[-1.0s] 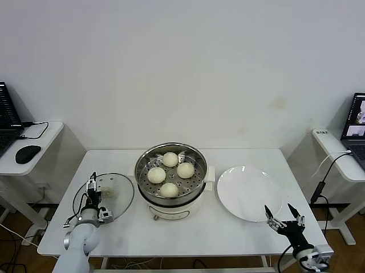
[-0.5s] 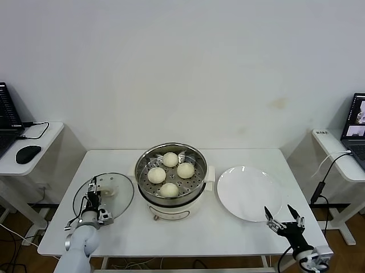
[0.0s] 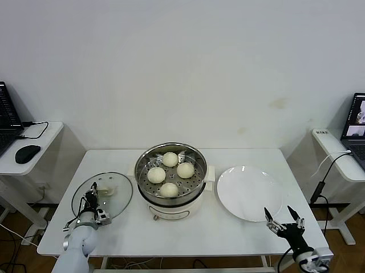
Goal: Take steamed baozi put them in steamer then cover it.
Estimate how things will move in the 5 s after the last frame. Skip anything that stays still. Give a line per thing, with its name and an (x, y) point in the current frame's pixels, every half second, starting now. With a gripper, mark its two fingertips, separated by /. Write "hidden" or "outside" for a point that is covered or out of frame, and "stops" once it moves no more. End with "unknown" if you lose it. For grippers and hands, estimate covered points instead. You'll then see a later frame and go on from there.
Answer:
glass lid with white handle: (102, 197) (98, 198) (88, 195) (80, 182) (102, 168) (139, 159) (167, 161) (171, 166) (171, 169) stops
robot's left gripper: (96, 180)/(98, 183) (94, 181)/(95, 183) (85, 177)/(86, 178) (71, 166)/(72, 168) (83, 147)/(84, 149) (127, 138)/(128, 140) (161, 137)/(162, 139) (167, 143)/(168, 144) (169, 146)/(169, 148) (167, 149)/(168, 151) (168, 150)/(168, 152)
robot's right gripper: (290, 208)/(269, 208) (291, 207)/(269, 207) (288, 202)/(266, 202) (288, 202)/(265, 203) (287, 205)/(264, 206) (283, 206)/(260, 207) (282, 206)/(260, 207) (281, 206)/(259, 206) stops

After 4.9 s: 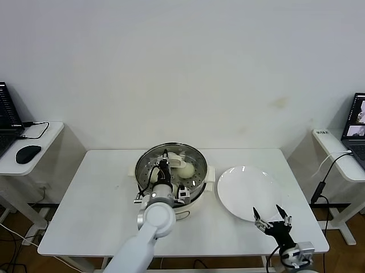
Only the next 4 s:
robot's left gripper: (168, 149)/(168, 151) (169, 148)/(170, 156) (166, 144)/(169, 160) (159, 144)/(164, 162) (132, 145)/(141, 163) (90, 171)/(114, 182) (79, 206)/(106, 211) (78, 221)/(106, 225) (78, 224)/(106, 227)
robot's right gripper: (279, 206)/(257, 207) (278, 207)/(256, 208) (278, 208)/(257, 209) (278, 208)/(257, 209) (273, 207)/(251, 209) (268, 203)/(247, 206) (262, 212)/(240, 214) (259, 215)/(237, 218) (261, 212)/(239, 215)

